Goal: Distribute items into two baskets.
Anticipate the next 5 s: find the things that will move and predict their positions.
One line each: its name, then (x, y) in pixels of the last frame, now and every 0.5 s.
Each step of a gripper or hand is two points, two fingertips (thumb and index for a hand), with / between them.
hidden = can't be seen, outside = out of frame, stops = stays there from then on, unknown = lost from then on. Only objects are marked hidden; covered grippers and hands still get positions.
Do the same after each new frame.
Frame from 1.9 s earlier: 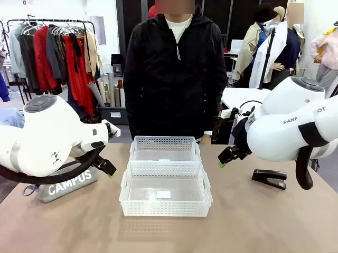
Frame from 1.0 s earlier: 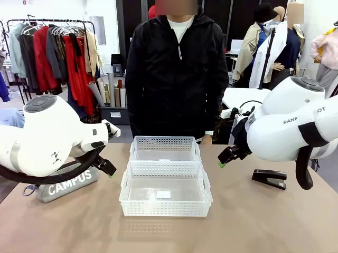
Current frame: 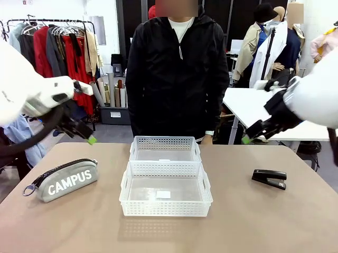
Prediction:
hand on the left: outside outside outside (137, 95)/(134, 101) (129, 108)/(120, 114) (115, 129)/(96, 137) (112, 133)/(90, 141) (110, 133)/(89, 140) (113, 132)/(93, 139) (116, 132)/(96, 139) (118, 132)/(98, 139)
robot's left gripper: (91, 140)/(73, 133) (51, 124)/(35, 121) (27, 117)/(12, 117) (31, 116)/(18, 116) (31, 115)/(18, 115) (31, 115)/(17, 115) (31, 115)/(17, 115) (31, 114)/(17, 114) (52, 115)/(37, 112) (59, 134)/(48, 127) (59, 152)/(55, 142)
robot's right gripper: (267, 137)/(248, 140) (295, 130)/(281, 127) (319, 126)/(309, 121) (327, 122)/(318, 118) stops

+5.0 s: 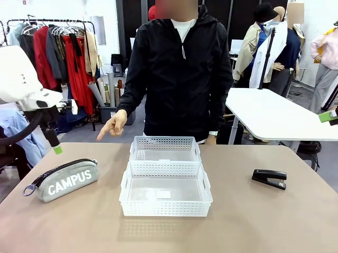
gray CAMPUS pencil case: (67, 180) (67, 180) (67, 180) (67, 180) (67, 180) (67, 180) (67, 180) (67, 179) (56, 149) (34, 126) (29, 123)
hand on the left: (118, 132)/(98, 139) (119, 133)/(100, 140) (118, 133)/(99, 140) (120, 133)/(105, 140) (132, 136)/(121, 142) (146, 140)/(140, 146) outside outside outside outside outside
robot's left gripper: (59, 152)/(55, 142) (59, 161)/(57, 150) (62, 174)/(61, 163) (68, 181)/(66, 169) (70, 182)/(66, 171) (69, 181)/(68, 176) (69, 179)/(69, 178) (69, 178)/(68, 177) (59, 149)/(58, 148) (32, 122)/(30, 122) (28, 122)/(27, 122)

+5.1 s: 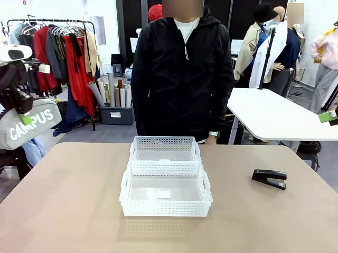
gray CAMPUS pencil case: (29, 123) (29, 123) (29, 123) (29, 123) (29, 123) (29, 123) (35, 123) (57, 132) (83, 143) (106, 153) (125, 160)
hand on the left: outside outside (180, 111)/(177, 116) (176, 118)/(168, 126) (174, 121)/(165, 130) (173, 122)/(165, 131) (174, 124)/(166, 133) (175, 124)/(167, 132) (176, 124)/(167, 132) (176, 122)/(171, 129) (177, 116)/(167, 99)
robot's left gripper: (28, 122)/(27, 122) (28, 122)/(27, 122) (28, 122)/(27, 122) (28, 122)/(27, 122) (28, 122)/(27, 122) (28, 122)/(27, 122) (34, 122)/(32, 122) (57, 129)/(56, 128) (86, 142)/(85, 141) (109, 152)/(109, 151) (125, 159)/(125, 158)

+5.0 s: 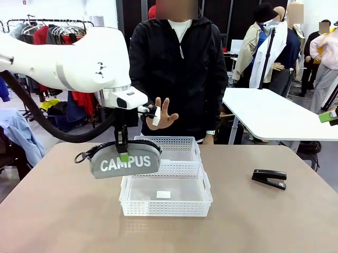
gray CAMPUS pencil case: (125, 160) (89, 158) (53, 157) (57, 158) (57, 158) (57, 158) (57, 158) (57, 157) (62, 150) (88, 133) (117, 125)
hand on the left: (177, 116)/(167, 99) (175, 115)/(165, 100) (173, 115)/(163, 101) (173, 115)/(164, 102) (175, 113)/(166, 100) (175, 115)/(165, 111) (174, 116)/(164, 122) (173, 117)/(164, 131) (173, 117)/(163, 130) (174, 116)/(165, 130) (177, 116)/(167, 130)
robot's left gripper: (125, 159)/(125, 158) (86, 152)/(87, 151) (57, 156)/(57, 155) (60, 157)/(60, 156) (60, 157)/(61, 156) (60, 157)/(61, 156) (60, 157)/(61, 156) (60, 157)/(61, 156) (65, 149)/(65, 148) (89, 133)/(89, 133) (116, 126)/(116, 125)

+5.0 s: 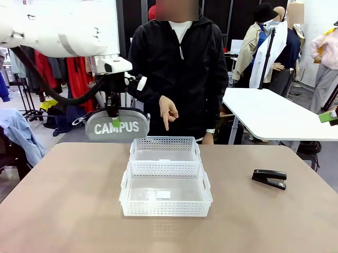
gray CAMPUS pencil case: (117, 125) (138, 125) (150, 130) (157, 136) (164, 143) (164, 151) (164, 155) (164, 158) stops
hand on the left: (177, 116)/(167, 130) (178, 116)/(169, 129) outside outside outside (154, 135)/(147, 140) outside outside outside outside outside
robot's left gripper: (116, 126)/(116, 125) (138, 125)/(138, 125) (152, 130)/(153, 130) (161, 136)/(161, 136) (164, 143)/(165, 143) (164, 150)/(164, 149) (165, 156)/(165, 156) (164, 158)/(165, 157) (164, 159)/(165, 154) (163, 159)/(165, 150) (163, 152)/(165, 143)

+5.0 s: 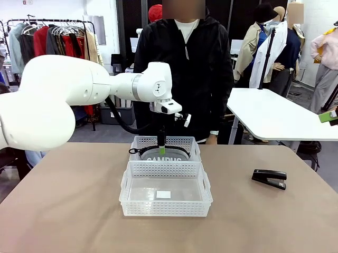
hand on the right: (206, 147)/(209, 153) (206, 148)/(209, 153) (205, 148)/(208, 153) (205, 148)/(208, 153) (206, 148)/(208, 153) (206, 147)/(209, 153) (206, 147)/(209, 153) (207, 145)/(210, 151) (209, 143)/(214, 149) (222, 139)/(233, 147) (234, 136)/(252, 145)
robot's left gripper: (163, 152)/(165, 143) (162, 152)/(165, 143) (162, 152)/(165, 143) (162, 152)/(165, 143) (157, 139)/(156, 131) (117, 124)/(111, 118) (76, 114)/(66, 111) (63, 128)/(55, 124) (59, 136)/(52, 130) stops

